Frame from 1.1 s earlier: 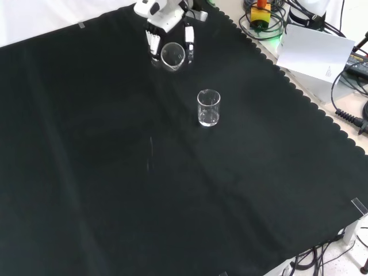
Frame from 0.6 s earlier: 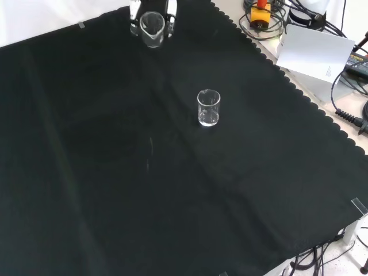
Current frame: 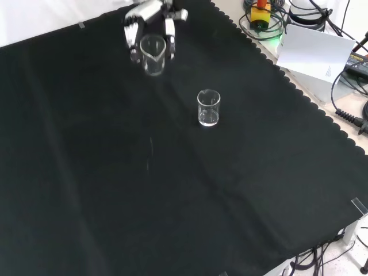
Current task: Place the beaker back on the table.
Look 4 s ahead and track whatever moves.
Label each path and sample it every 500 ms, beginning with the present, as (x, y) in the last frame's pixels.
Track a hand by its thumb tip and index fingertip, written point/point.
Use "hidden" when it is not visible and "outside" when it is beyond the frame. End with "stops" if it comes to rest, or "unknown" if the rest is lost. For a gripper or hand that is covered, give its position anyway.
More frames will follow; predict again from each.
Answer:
clear glass beaker: (153, 55) (151, 83) (146, 87) (144, 93) (143, 100) (143, 104) (143, 106) (142, 107) (141, 109)
white five-fingered robot hand: (171, 58)/(136, 59) (167, 84)/(135, 89) (162, 89)/(130, 92) (160, 95)/(129, 98) (160, 102)/(128, 105) (160, 105)/(127, 109) (160, 107)/(127, 110) (158, 105)/(124, 109) (155, 101)/(120, 105)

